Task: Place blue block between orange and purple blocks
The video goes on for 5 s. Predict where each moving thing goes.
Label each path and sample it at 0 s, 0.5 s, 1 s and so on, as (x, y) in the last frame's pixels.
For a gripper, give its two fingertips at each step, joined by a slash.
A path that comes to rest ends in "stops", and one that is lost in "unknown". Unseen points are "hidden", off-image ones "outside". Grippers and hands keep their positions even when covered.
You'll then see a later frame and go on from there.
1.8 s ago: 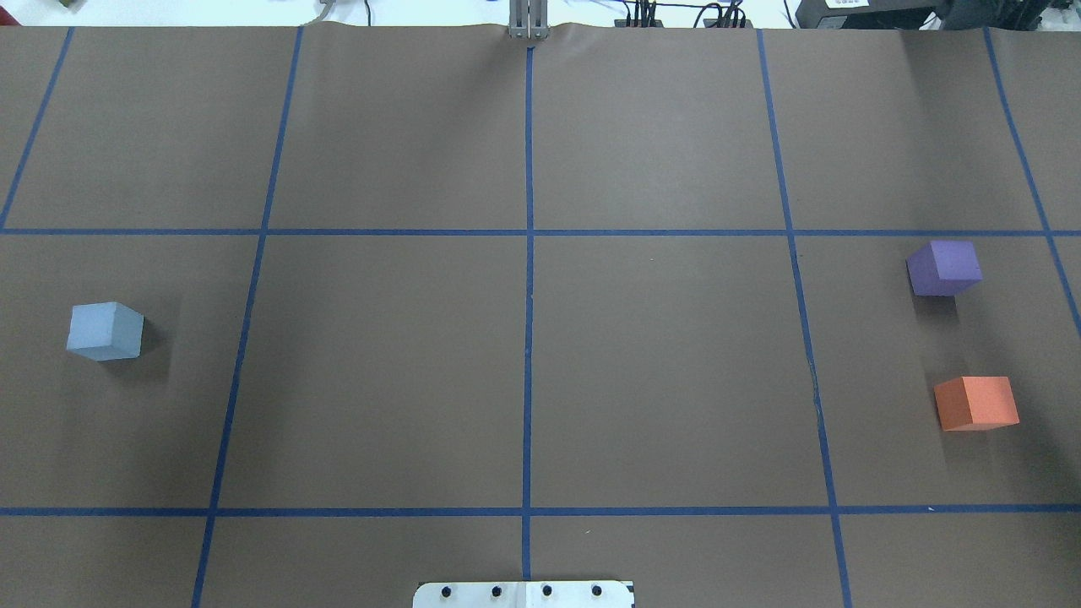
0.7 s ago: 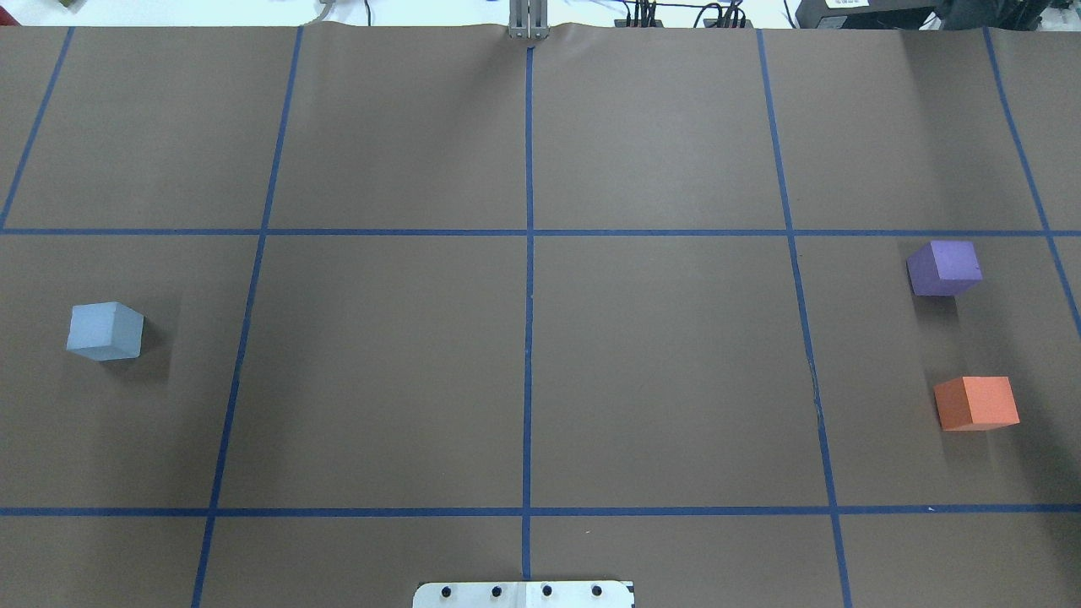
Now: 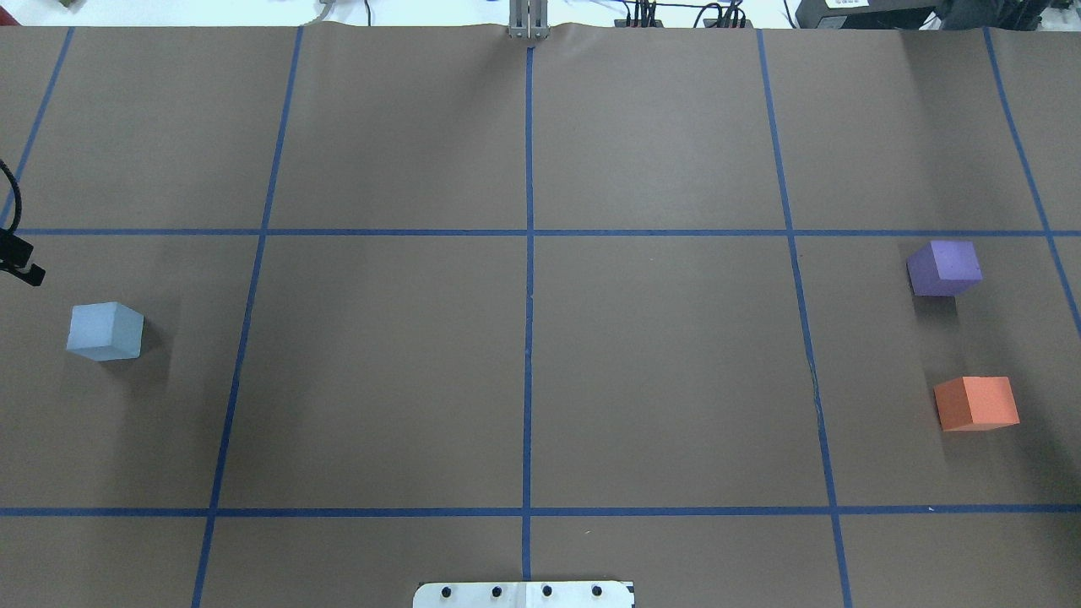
light blue block: (105, 331) (105, 331) (105, 331) (105, 331) (105, 331) (120, 326) (187, 305) (255, 284) (414, 302) (555, 316) (596, 324)
robot's left gripper: outside/(39, 280) (47, 306)/(113, 298) (67, 330)/(134, 325) (60, 329)/(128, 326) (61, 329)/(129, 326) (71, 339)/(138, 337) (90, 342)/(145, 341) (193, 295)/(232, 294) (395, 313)/(435, 313) (551, 325)/(588, 328) (585, 339)/(622, 343)
robot's right gripper: outside outside outside outside outside outside outside outside outside stops

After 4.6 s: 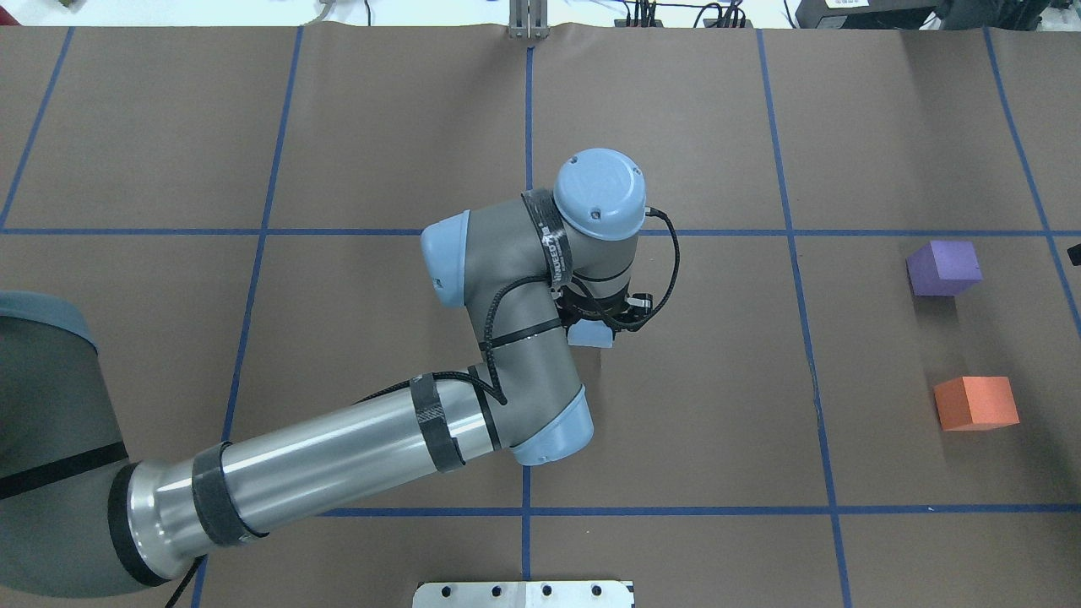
light blue block: (591, 319) (598, 326) (605, 333) (608, 336) (608, 336) (608, 336) (608, 336) (608, 336) (608, 336) (608, 336) (616, 328)
robot's left gripper: (570, 330)/(607, 334) (586, 341)/(622, 344) (577, 338)/(632, 343) (562, 288)/(632, 290) (411, 257)/(483, 255) (331, 248)/(403, 246) (322, 248)/(394, 245) stops
robot's right gripper: (1076, 254)/outside (1073, 253)/outside (1060, 254)/outside (973, 237)/(1035, 236) (808, 269)/(867, 269) (644, 316)/(705, 326) (587, 330)/(647, 338) (580, 326)/(640, 333) (573, 328)/(632, 333) (578, 332)/(633, 336) (587, 332)/(624, 335)

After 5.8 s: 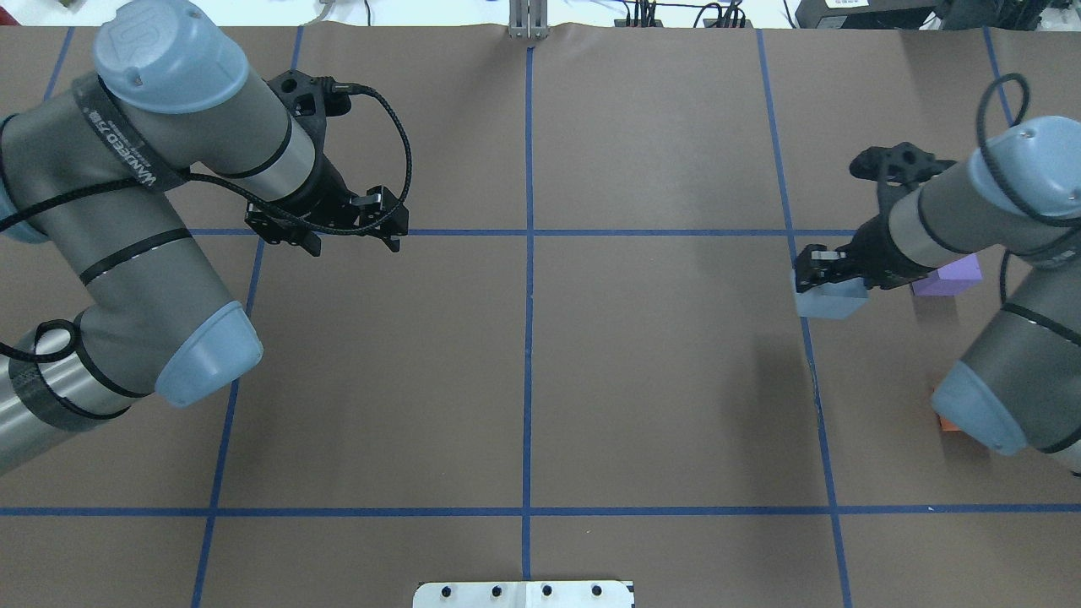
light blue block: (831, 291) (973, 317) (993, 327) (981, 329) (966, 331) (958, 335) stops
robot's right gripper: (797, 284)/(836, 287) (949, 312)/(988, 312) (965, 326)/(1002, 325) (958, 323)/(994, 322) (938, 329)/(974, 327) (933, 334)/(968, 332) (924, 327)/(960, 327) stops

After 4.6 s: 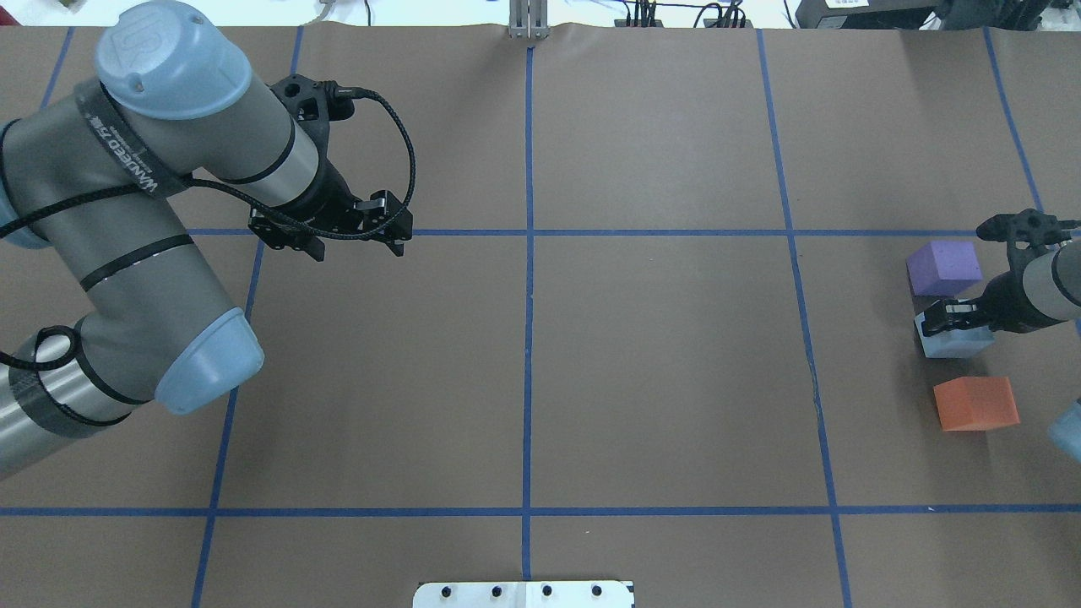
robot's left gripper: (325, 253)/(397, 249) (325, 253)/(397, 249) (325, 253)/(398, 249) (327, 253)/(400, 247) (307, 244)/(380, 241) (117, 225)/(190, 233) outside outside outside outside outside
robot's right gripper: (927, 326)/(964, 326) (929, 326)/(966, 326) (929, 327)/(971, 327) (922, 322)/(982, 322) (973, 291)/(1034, 292) outside outside outside outside outside outside

